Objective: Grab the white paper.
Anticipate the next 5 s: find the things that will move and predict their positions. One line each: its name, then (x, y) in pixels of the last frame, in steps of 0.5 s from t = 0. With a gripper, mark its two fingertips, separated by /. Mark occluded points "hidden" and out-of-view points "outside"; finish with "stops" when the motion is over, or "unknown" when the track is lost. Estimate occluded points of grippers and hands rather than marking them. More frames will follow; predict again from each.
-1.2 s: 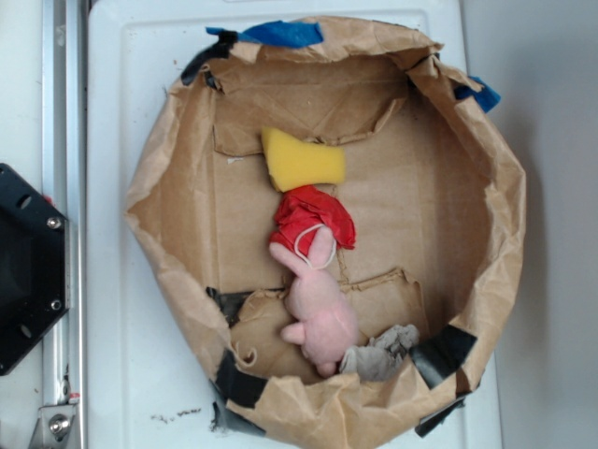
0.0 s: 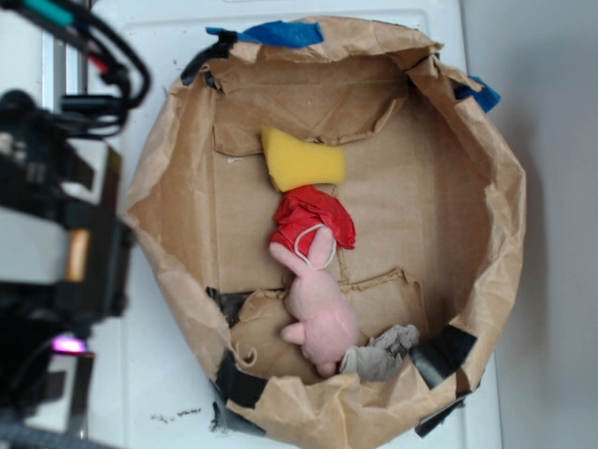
crumpled white paper: (378, 355) (378, 355) (378, 355) (378, 355) (378, 355) (377, 358) (376, 364) (384, 366) (392, 365) (393, 359) (393, 356)
robot's right gripper: (106, 208)/(83, 359) (265, 195)/(222, 313) (269, 188)/(198, 289) (318, 153)/(270, 246) (354, 170)/(313, 254) (382, 248)/(336, 322) (386, 305)/(337, 377) (395, 321)/(352, 394) (417, 325)/(380, 387) (401, 331)/(377, 370) (352, 282)/(341, 305)

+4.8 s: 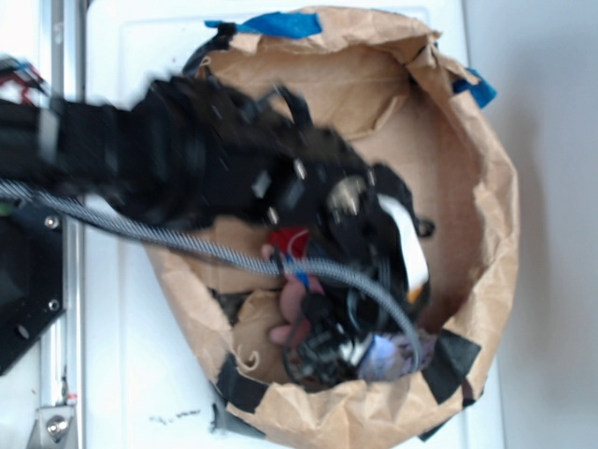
crumpled white paper: (393, 356) (391, 356) (389, 356) (388, 357) (387, 364) (394, 368) (402, 372) (398, 362) (394, 352) (355, 281) (364, 166)
robot's right gripper: (376, 312)/(361, 338) (307, 221)/(298, 244) (322, 191)/(302, 241) (367, 254)/(323, 328) (387, 314)/(336, 384) (397, 318)/(347, 383) (416, 318)/(373, 375) (408, 331)/(381, 368) (370, 328)/(354, 350) (314, 256)/(304, 280) (299, 148)/(301, 174)

